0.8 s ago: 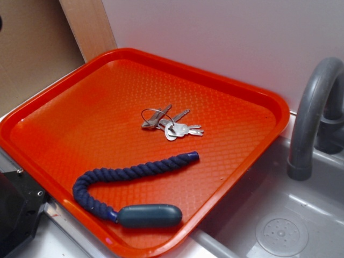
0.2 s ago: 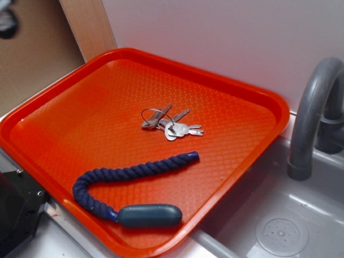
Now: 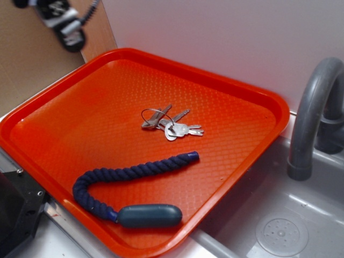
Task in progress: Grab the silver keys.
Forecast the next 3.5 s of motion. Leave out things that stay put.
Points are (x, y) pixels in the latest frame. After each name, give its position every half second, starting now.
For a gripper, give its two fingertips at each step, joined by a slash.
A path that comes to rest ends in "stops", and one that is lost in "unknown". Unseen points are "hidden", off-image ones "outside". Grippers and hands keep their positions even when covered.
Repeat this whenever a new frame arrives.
silver keys on ring: (171, 124) (171, 124) (171, 124) (171, 124) (172, 125) (165, 113) (153, 94) (119, 14)
robot's right gripper: (61, 29)/(75, 48) (145, 40)/(138, 71) (155, 89)/(131, 121) (182, 133)/(161, 167) (190, 131)/(181, 150) (179, 115)/(175, 124) (155, 77)/(153, 85) outside

